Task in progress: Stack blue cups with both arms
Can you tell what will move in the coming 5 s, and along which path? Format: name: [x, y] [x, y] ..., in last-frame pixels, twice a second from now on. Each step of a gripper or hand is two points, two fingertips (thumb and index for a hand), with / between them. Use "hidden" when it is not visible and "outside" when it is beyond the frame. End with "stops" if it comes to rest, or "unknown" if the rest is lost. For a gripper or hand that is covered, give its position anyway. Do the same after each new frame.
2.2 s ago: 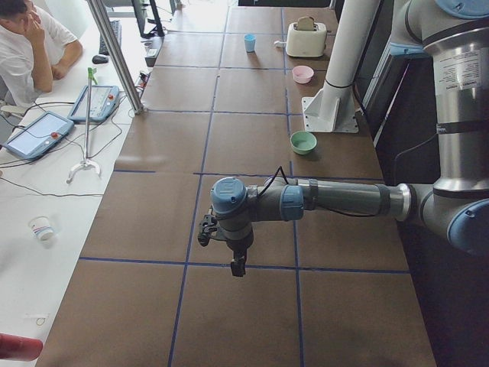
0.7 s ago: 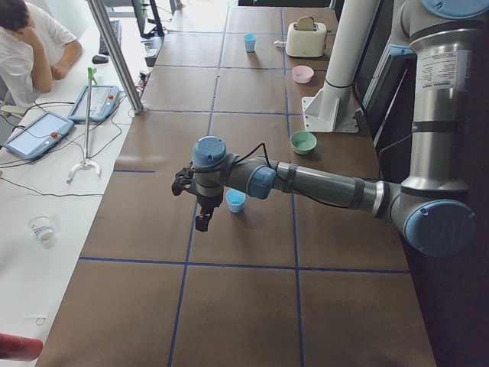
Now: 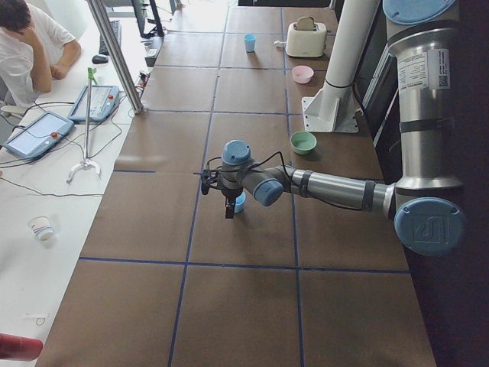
light blue cup: [235, 201] [235, 201] [235, 192] [232, 165] [230, 139] [231, 112] [237, 106] [241, 107] stops
hand on the left: [18, 35]/[21, 28] [17, 35]/[21, 28] [17, 34]/[21, 27] [16, 32]/[18, 25] [16, 30]/[15, 22] [16, 28]/[13, 20] [16, 30]/[12, 20] [14, 32]/[12, 19] [10, 37]/[11, 27] [8, 40]/[11, 33] [8, 40]/[11, 32]
hand on the right: [51, 68]/[53, 76] [51, 68]/[53, 76] [51, 68]/[53, 76] outside outside [24, 56]/[30, 69] [23, 58]/[29, 71] [21, 61]/[27, 73] outside outside outside
robot's left gripper: [230, 217]/[231, 196] [236, 218]/[238, 199] [238, 218]/[239, 206] [240, 193]/[240, 193] [226, 150]/[226, 149] [233, 113]/[233, 113] [239, 112]/[239, 111] [243, 112]/[243, 109] [239, 115]/[239, 101] [227, 147]/[233, 132] [219, 208]/[230, 187]
robot's right gripper: [254, 5]/outside [255, 5]/outside [255, 5]/outside [255, 5]/outside [255, 5]/outside [255, 5]/outside [255, 5]/outside [255, 5]/outside [252, 5]/outside [250, 7]/[247, 2] [245, 12]/[243, 7]

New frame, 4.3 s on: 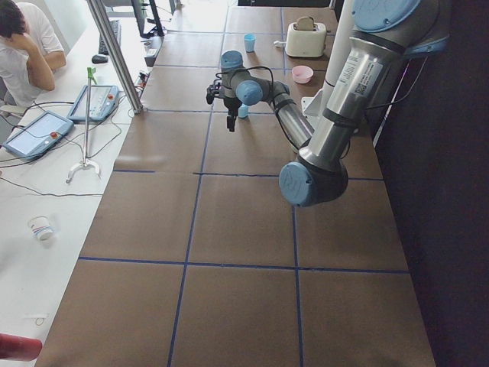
light blue cup: [250, 43] [250, 43] [250, 43] [250, 43] [250, 43] [250, 43] [248, 43] [246, 44] [242, 57] [237, 72] [239, 81]
robot's left gripper: [233, 130]/[236, 115] [221, 178]/[230, 159] [229, 251]/[239, 225] [237, 261]/[246, 234] [237, 260]/[246, 233] [239, 261]/[248, 233] [239, 260]/[248, 233] [240, 262]/[248, 235] stops
robot's right gripper: [252, 6]/[248, 1] [246, 9]/[244, 4] [246, 17]/[244, 12] [248, 29]/[247, 23] [248, 32]/[247, 26] [250, 37]/[248, 31] [248, 40]/[248, 36] [244, 42]/[244, 41] [237, 43]/[237, 43] [238, 69]/[239, 68] [241, 84]/[241, 84]

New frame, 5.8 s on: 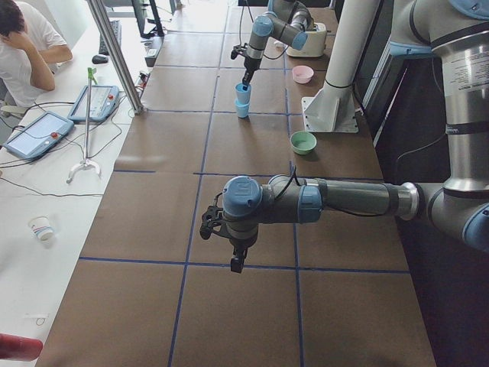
light blue cup: [243, 94] [242, 103] stops
hand on the left: [5, 39]/[8, 32] [4, 40]/[8, 33] [4, 40]/[8, 33] [3, 40]/[8, 33] [3, 40]/[8, 34] [4, 41]/[8, 34] [4, 41]/[8, 34] [6, 39]/[10, 32] [11, 36]/[14, 28] [16, 35]/[22, 27] [22, 33]/[29, 25]
hand on the right: outside [21, 54]/[25, 66] [28, 55]/[32, 67] [35, 56]/[39, 69] [43, 58]/[46, 70] [44, 59]/[47, 71] [45, 61]/[48, 73] [46, 62]/[49, 73] outside outside outside
robot's left gripper: [240, 266]/[247, 239] [240, 267]/[247, 239] [239, 265]/[244, 237] [240, 268]/[244, 239] [241, 269]/[246, 241] [245, 273]/[248, 244] stops
robot's right gripper: [246, 91]/[246, 90] [242, 89]/[245, 80] [232, 57]/[231, 48] [239, 19]/[235, 13] [253, 3]/outside [255, 3]/outside stops

